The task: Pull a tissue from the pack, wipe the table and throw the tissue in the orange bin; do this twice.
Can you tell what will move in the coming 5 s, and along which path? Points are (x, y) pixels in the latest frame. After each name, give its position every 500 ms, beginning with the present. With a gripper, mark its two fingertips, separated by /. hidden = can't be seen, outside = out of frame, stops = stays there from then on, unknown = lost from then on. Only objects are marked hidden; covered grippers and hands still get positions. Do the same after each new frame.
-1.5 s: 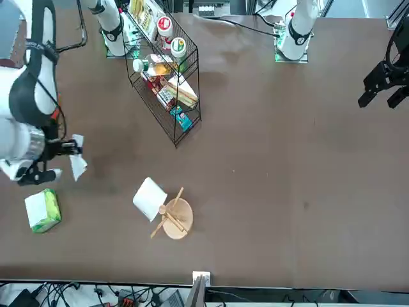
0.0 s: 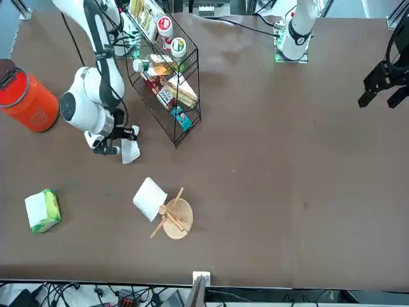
white tissue: (130, 146) (130, 147) (128, 148) (131, 149) (135, 149) (138, 150) (133, 150) (128, 151) (105, 143) (76, 133) (47, 122)
left gripper: (136, 139)/(136, 136) (136, 140)/(136, 137) (127, 146)/(127, 143) (134, 147)/(134, 143) (142, 147)/(142, 144) (148, 148)/(148, 145) (140, 151)/(140, 148) (130, 154)/(130, 150) (104, 145)/(104, 142) (73, 133)/(73, 130) (42, 121)/(42, 118)

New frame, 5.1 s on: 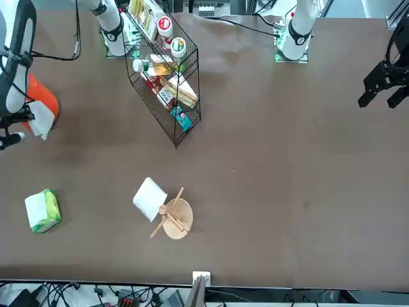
white tissue: (40, 119) (20, 111) hidden hidden hidden hidden hidden hidden hidden hidden hidden
left gripper: (35, 118)/(34, 115) (15, 104)/(15, 100) (5, 95)/(5, 91) (5, 92)/(5, 88) (14, 95)/(14, 92) (19, 98)/(19, 94) (19, 100)/(19, 93) (16, 108)/(15, 99) (21, 125)/(18, 115) (34, 133)/(29, 121) (36, 122)/(30, 106)

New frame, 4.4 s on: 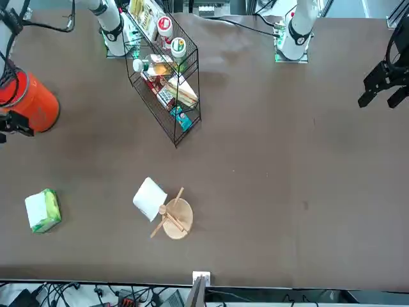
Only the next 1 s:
left gripper: (33, 136)/(29, 124) (35, 125)/(29, 110) (38, 114)/(30, 96)

